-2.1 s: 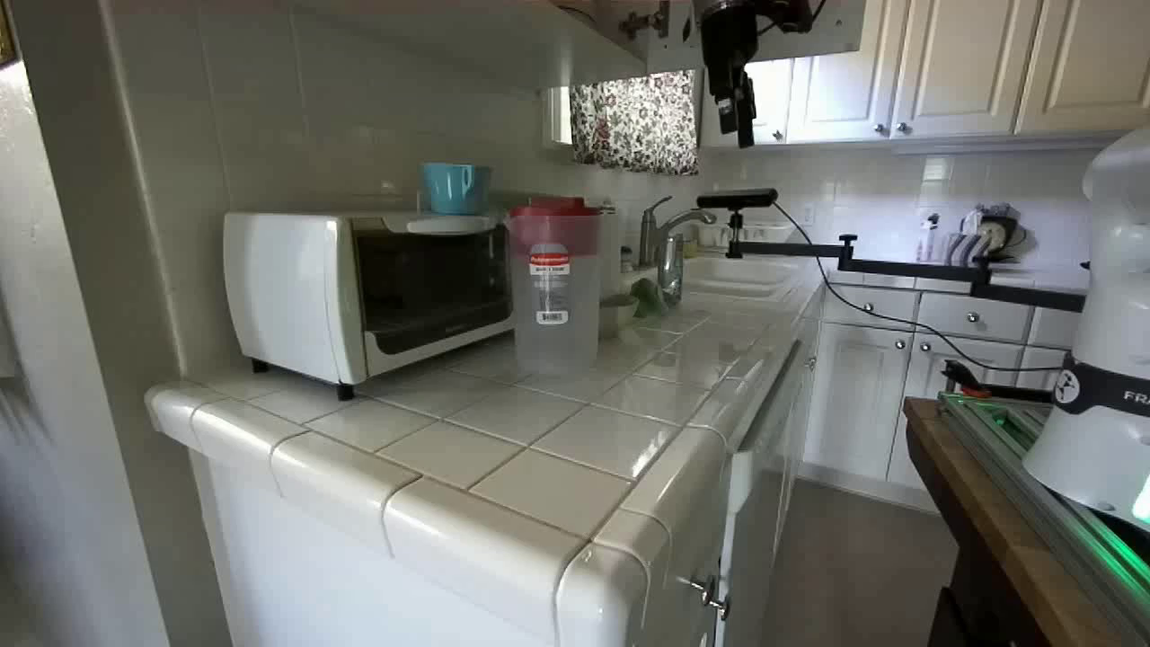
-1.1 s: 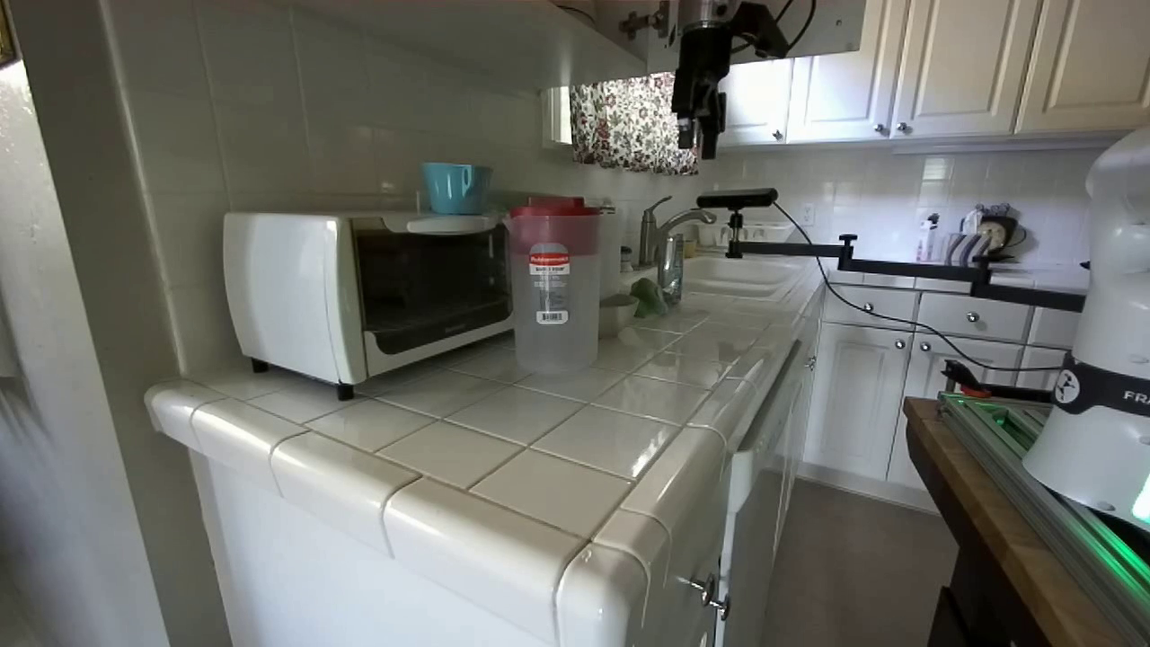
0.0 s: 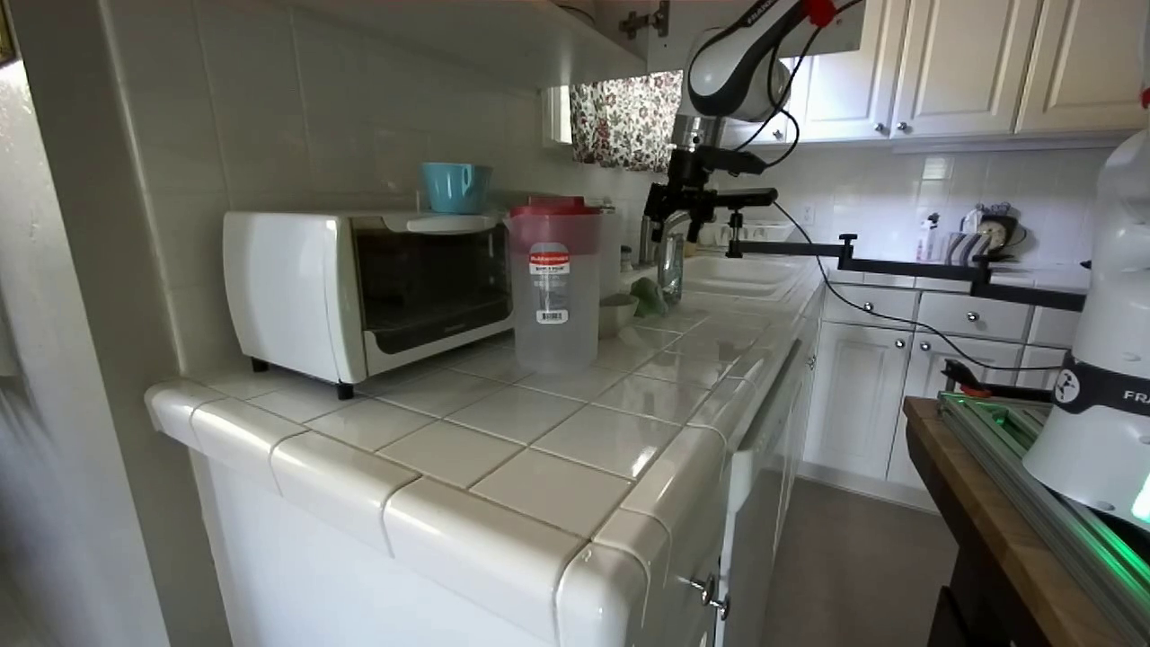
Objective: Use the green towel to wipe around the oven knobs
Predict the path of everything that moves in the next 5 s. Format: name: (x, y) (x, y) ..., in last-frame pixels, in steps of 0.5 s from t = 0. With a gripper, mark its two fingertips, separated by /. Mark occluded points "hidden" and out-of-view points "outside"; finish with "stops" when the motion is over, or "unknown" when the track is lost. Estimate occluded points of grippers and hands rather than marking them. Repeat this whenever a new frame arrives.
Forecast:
green towel: (645, 298) (645, 298) (645, 298) (645, 298) (645, 298) (647, 298) (645, 287) (644, 244) (657, 215) (668, 177) (637, 179)
gripper: (690, 241)/(658, 242) (687, 264)/(654, 267) (667, 276)/(636, 283) (648, 288)/(617, 296) (655, 294)/(630, 300) (645, 297)/(639, 298) (640, 288)/(638, 288) (632, 231)/(630, 231) (661, 209)/(659, 208) (674, 171)/(672, 170) (639, 174)/(637, 174)

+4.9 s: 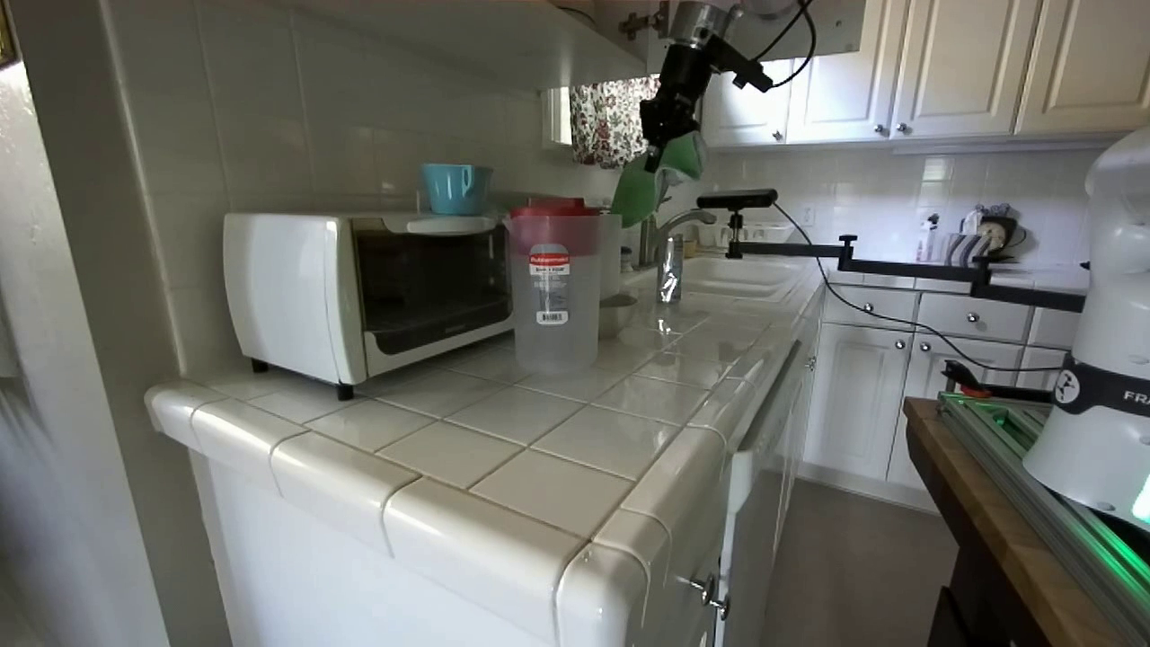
green towel: (652, 178) (597, 184) (571, 201) (550, 203) (557, 217) (567, 232) stops
gripper: (654, 172)/(652, 172) (593, 177)/(592, 176) (560, 200)/(558, 200) (535, 195)/(533, 195) (536, 208)/(535, 208) (550, 222)/(549, 222) (561, 255)/(559, 255) (546, 243)/(545, 243) (548, 229)/(547, 229) (561, 247)/(560, 247) (547, 234)/(546, 234)

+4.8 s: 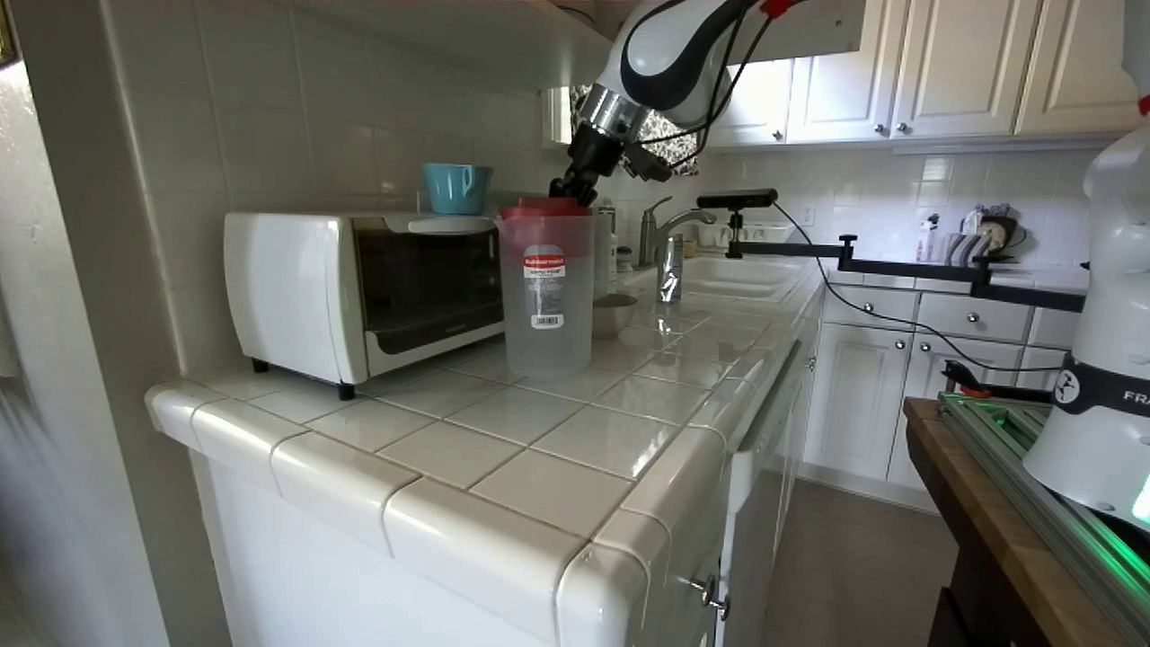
green towel: (562, 232) (572, 234) (569, 234) (567, 233) (572, 231) (567, 226) (561, 221) (545, 213) (528, 205) (527, 215) (521, 214)
gripper: (551, 239)/(550, 239) (563, 235)/(562, 235) (555, 239)/(553, 239) (563, 236)/(562, 236) (562, 233)/(561, 233) (560, 233)/(559, 233) (552, 214)/(550, 214) (529, 210)/(528, 210) (514, 195)/(512, 194) (511, 208)/(510, 208) (511, 208)/(509, 208)

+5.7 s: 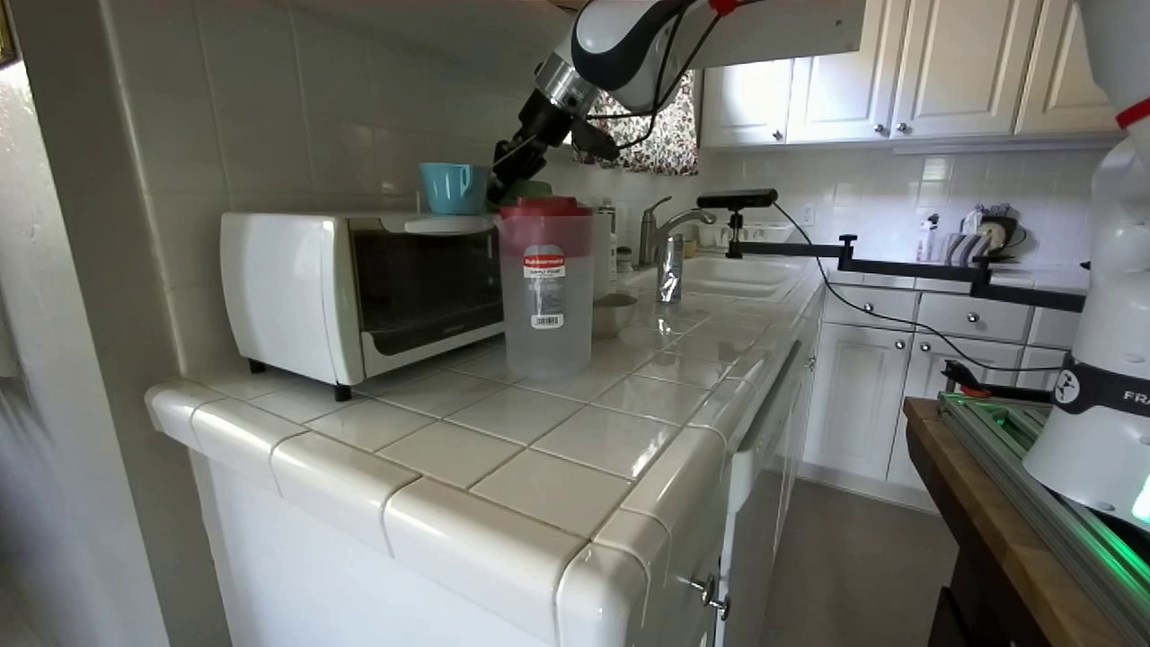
green towel: (512, 207) (511, 209) (516, 210) (516, 209) (534, 199) (562, 186) (649, 171) (701, 176) (684, 211) (689, 232) (693, 252)
gripper: (494, 200)/(493, 200) (489, 205)/(488, 205) (499, 205)/(498, 205) (498, 206)/(497, 206) (503, 205)/(502, 205) (549, 176)/(547, 176) (642, 156)/(641, 156) (694, 167)/(693, 167) (674, 203)/(673, 203) (685, 221)/(684, 221) (688, 247)/(686, 247)

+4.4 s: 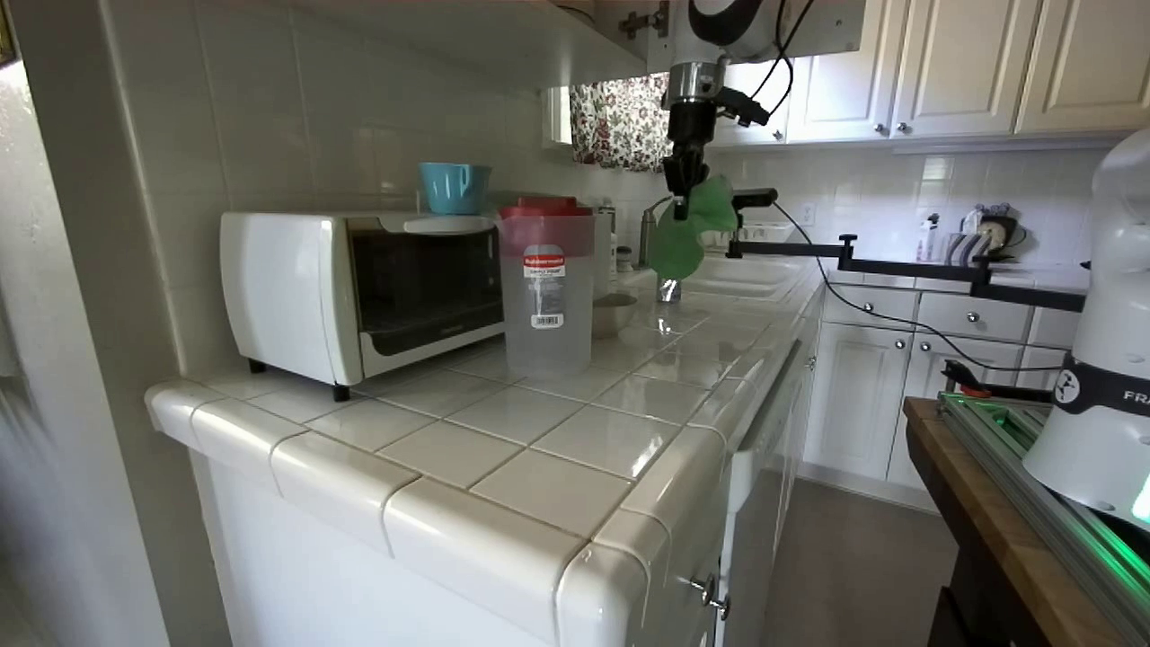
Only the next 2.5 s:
green towel: (688, 228) (693, 247) (691, 277) (690, 292) (688, 315) (688, 315)
gripper: (683, 220)/(681, 220) (688, 238)/(686, 238) (689, 271)/(687, 271) (690, 284)/(687, 284) (692, 265)/(668, 265) (700, 220)/(674, 218)

